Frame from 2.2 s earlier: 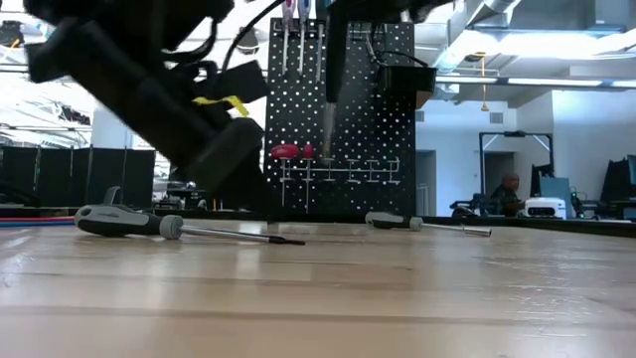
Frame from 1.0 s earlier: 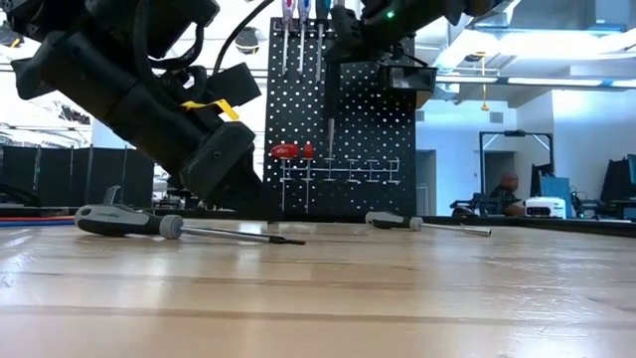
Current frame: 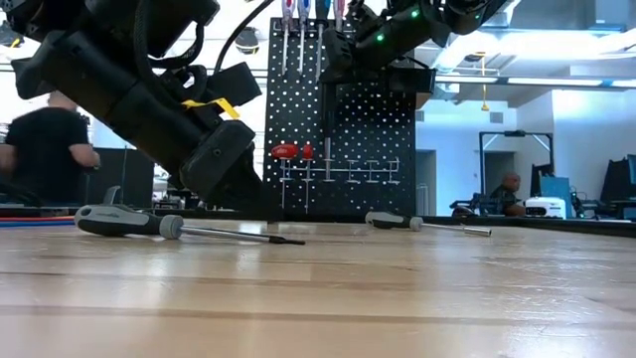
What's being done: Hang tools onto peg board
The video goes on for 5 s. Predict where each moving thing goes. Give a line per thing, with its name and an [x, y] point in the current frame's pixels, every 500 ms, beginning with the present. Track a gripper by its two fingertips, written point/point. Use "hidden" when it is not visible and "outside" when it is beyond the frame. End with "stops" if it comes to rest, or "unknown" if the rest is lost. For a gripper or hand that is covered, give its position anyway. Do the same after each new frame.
black-handled screwdriver: [328, 126] [332, 153] stops
gray-handled nut driver: [425, 224] [425, 224] [425, 224] [425, 224] [425, 224] [424, 224] [419, 224] [412, 197] [399, 62] hidden [394, 2]
robot's left gripper: [264, 204]/[277, 212] [264, 204]/[277, 212] [264, 204]/[277, 212] [265, 204]/[277, 212] [267, 204]/[280, 211] [267, 204]/[280, 211] [267, 204]/[280, 211] [268, 204]/[279, 212] [299, 158]/[311, 161] outside outside
robot's right gripper: [325, 88]/[333, 90] [329, 92]/[340, 92] [312, 61]/[326, 61] [355, 92]/[358, 91] [407, 200]/[420, 193] [408, 219]/[420, 217] [404, 236]/[413, 234] [379, 221]/[383, 222] [337, 32]/[335, 43] outside outside

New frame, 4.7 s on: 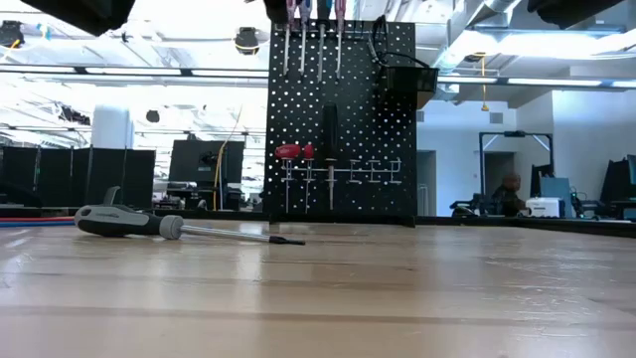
gray-handled nut driver: hidden [389, 3] [326, 25] [326, 48] [330, 62] [341, 64] [346, 66] [343, 69] [341, 71] [349, 87] [360, 102]
robot's left gripper: outside outside [334, 54]/[334, 53] [329, 95]/[329, 94] [329, 96]/[329, 95] [327, 100]/[327, 100] [252, 174]/[259, 178] [241, 182]/[249, 187] [245, 180]/[252, 184] [294, 98]/[302, 97] [355, 61]/[362, 49]
robot's right gripper: outside outside outside outside outside outside [329, 12]/[335, 14] [331, 31]/[340, 33] [341, 26]/[351, 27] [346, 11]/[344, 17] outside/[356, 10]

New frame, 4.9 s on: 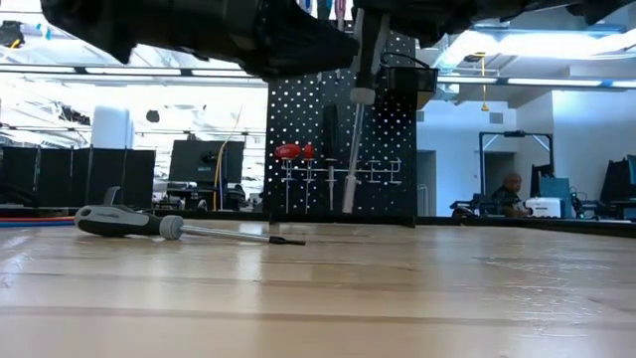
gray-handled nut driver: [362, 106] [356, 91] [352, 99] [358, 59] [352, 67] [361, 94] [354, 114] [352, 123] [356, 144] [357, 158] [356, 159]
robot's left gripper: [350, 62]/[356, 52] [377, 32]/[384, 19] [377, 31]/[382, 22] [359, 6]/[368, 3] [348, 32]/[357, 30] [359, 62]/[368, 62] [350, 89]/[359, 88] [351, 92]/[359, 90] [351, 96]/[365, 93] [353, 97]/[366, 99] [324, 54]/[335, 56]
robot's right gripper: [359, 3]/[357, 13] outside outside/[369, 13] outside/[492, 6] [491, 6]/[493, 18] [498, 1]/[497, 14] [497, 1]/[497, 14] [497, 0]/[497, 13] outside/[497, 13] outside/[500, 10] outside/[503, 8]

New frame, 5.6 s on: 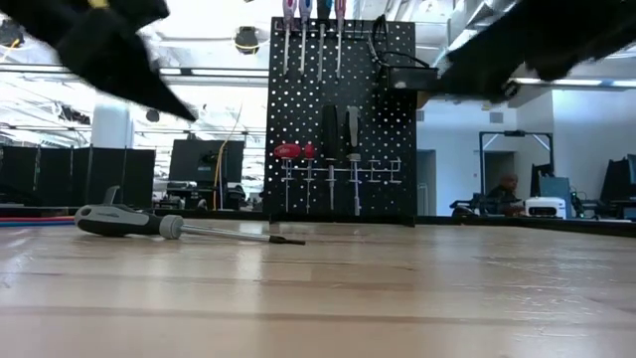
blue-handled scissors: [240, 236] [244, 236] [248, 236] [252, 236] [253, 234] [255, 231] [258, 231] [260, 231] [261, 231] hidden hidden
robot's left gripper: [196, 115]/[195, 115] [164, 209]/[167, 213] [221, 234]/[221, 235] [255, 184]/[255, 184] [223, 193]/[223, 193] [217, 236]/[217, 236] [213, 240]/[213, 240] [213, 240]/[213, 240] [216, 236]/[216, 236] [197, 181]/[197, 181] [202, 165]/[202, 165]
robot's right gripper: [447, 61]/[428, 88] [334, 118]/[340, 131] [350, 119]/[350, 131] [401, 114]/[399, 117] [435, 121]/[429, 125] [426, 111]/[417, 124] [320, 183]/[339, 188] [302, 237]/[316, 235] [328, 245]/[329, 245] [369, 226]/[369, 226] [389, 71]/[389, 71]

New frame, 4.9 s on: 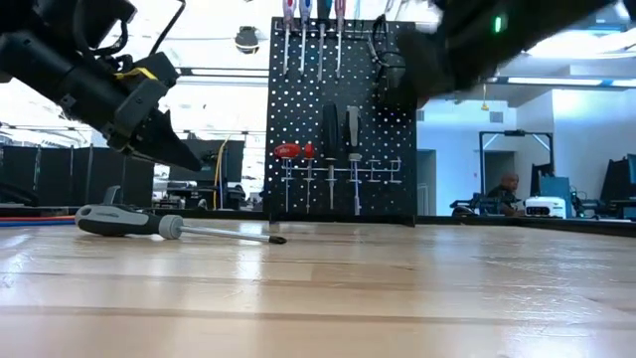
blue-handled scissors: hidden hidden hidden hidden hidden hidden hidden hidden [366, 13] [362, 21] [360, 25]
robot's left gripper: [201, 163]/[201, 163] [206, 173]/[206, 173] [207, 172]/[207, 172] [209, 170]/[209, 170] stops
robot's right gripper: [385, 107]/[385, 107] [386, 32]/[386, 32] [377, 25]/[377, 25] [378, 35]/[378, 35] [356, 43]/[356, 43] [363, 31]/[363, 31] [368, 37]/[368, 37] [373, 43]/[373, 43] [370, 44]/[372, 44] [353, 50]/[368, 49] outside

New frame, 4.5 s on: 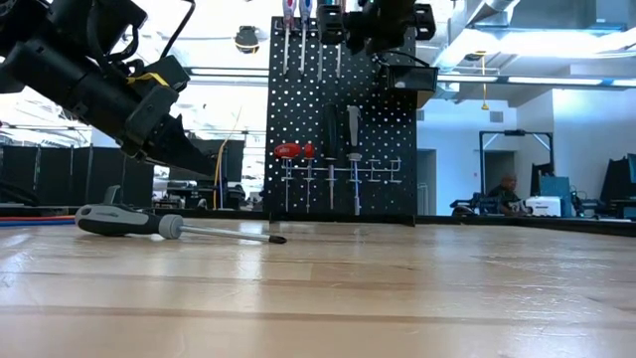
gray-handled Phillips screwdriver: [177, 227] [177, 227] [177, 227] [177, 227] [177, 227] [178, 227] [200, 218] [277, 191] [318, 202] [332, 205] [354, 146]
robot's left gripper: [213, 168]/[213, 168] [213, 169]/[213, 169] [192, 155]/[192, 155] [24, 192]/[16, 191] [66, 207]/[55, 208] [109, 214]/[77, 219] [111, 219]/[97, 221] [196, 163]/[191, 167] [238, 178]/[233, 187] [243, 173]/[239, 182] [208, 158]/[199, 175]
robot's right gripper: [353, 50]/[368, 49] outside [488, 6]/[472, 21] [449, 123]/[442, 127] [452, 121]/[443, 125] [451, 120]/[443, 125] [461, 119]/[449, 123] [501, 60]/[482, 74] [354, 160]/[347, 162] [267, 206]/[273, 197] [289, 203]/[292, 199]

